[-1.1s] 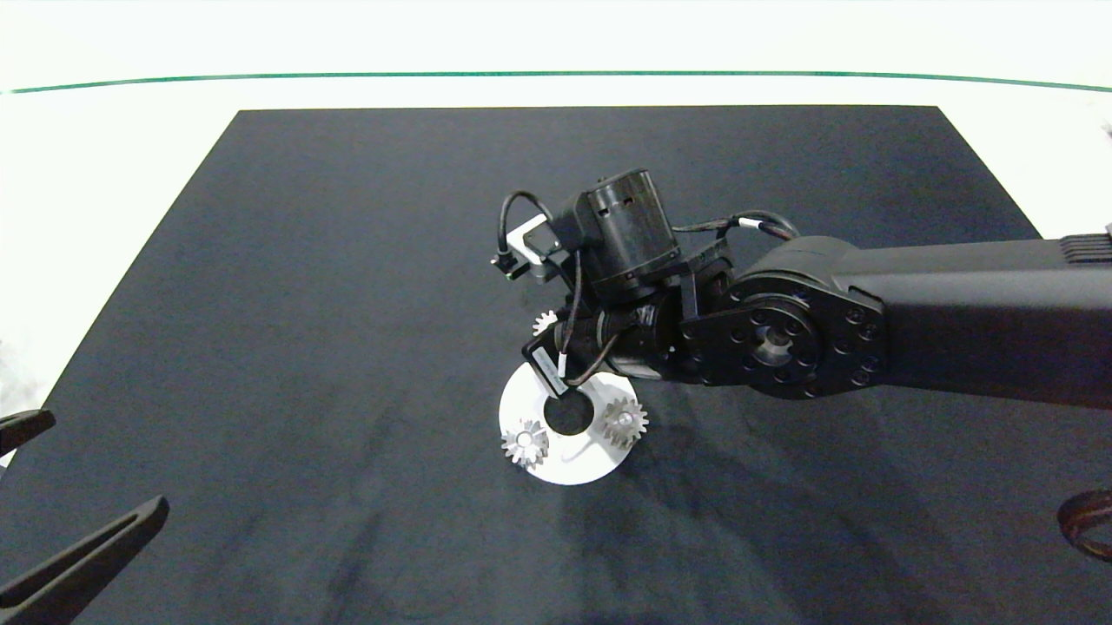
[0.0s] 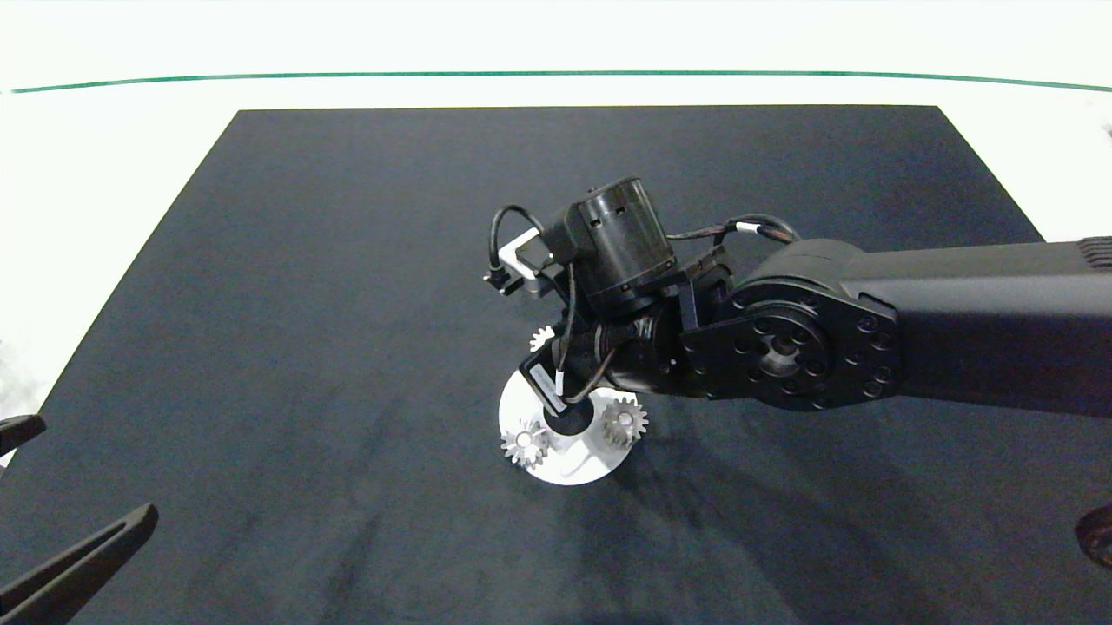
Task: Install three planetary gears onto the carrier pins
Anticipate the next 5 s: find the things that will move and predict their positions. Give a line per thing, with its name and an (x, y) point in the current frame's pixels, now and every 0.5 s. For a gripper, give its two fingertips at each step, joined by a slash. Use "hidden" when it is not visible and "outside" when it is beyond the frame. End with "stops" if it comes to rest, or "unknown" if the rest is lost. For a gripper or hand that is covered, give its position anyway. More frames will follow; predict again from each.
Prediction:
white round planetary carrier: (568, 418) (568, 418) (568, 418) (567, 411) (566, 406) (567, 403) (569, 393) stops
small white gear: (549, 347) (555, 349) (561, 351) (563, 340) (561, 338) (560, 337) (564, 329) (565, 325) (565, 325) hidden hidden
small white gear: (525, 444) (525, 444) (525, 444) (523, 434) (522, 429) (522, 426) (524, 415) stops
small white gear: (624, 422) (624, 422) (624, 422) (621, 417) (619, 413) (619, 410) (621, 402) stops
robot's right gripper: (541, 353)/(557, 339) (547, 351)/(563, 338) (553, 360)/(568, 347) (557, 344)/(573, 332) (553, 341)/(569, 329) (553, 344)/(568, 331) (559, 331)/(574, 319) (528, 349)/(598, 297) (530, 343)/(600, 293) (526, 321)/(600, 271) (540, 303)/(620, 250)

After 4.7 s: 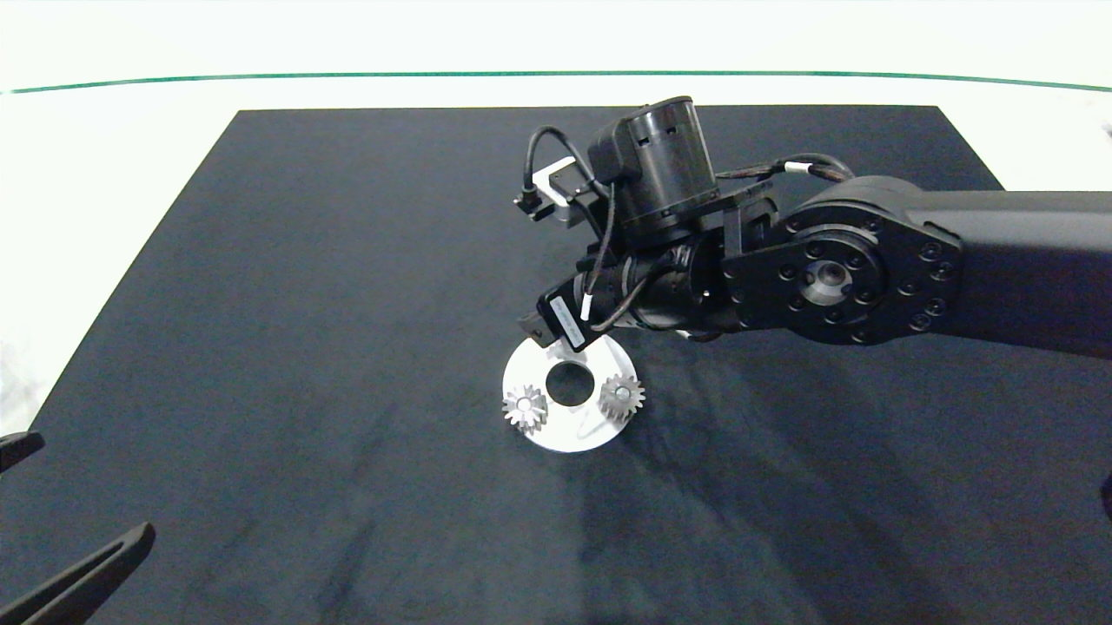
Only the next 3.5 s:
robot's left gripper: (33, 451)/(143, 545) (33, 450)/(143, 544) (36, 451)/(146, 545) (35, 451)/(145, 545) (32, 451)/(142, 545) (24, 451)/(134, 546) outside/(107, 542) outside/(51, 575)
robot's right gripper: (527, 315)/(603, 264) (554, 302)/(633, 250) (576, 302)/(653, 253) (570, 302)/(645, 254) (563, 303)/(637, 257) (559, 302)/(633, 255) (597, 308)/(679, 260) (753, 317)/(861, 273)

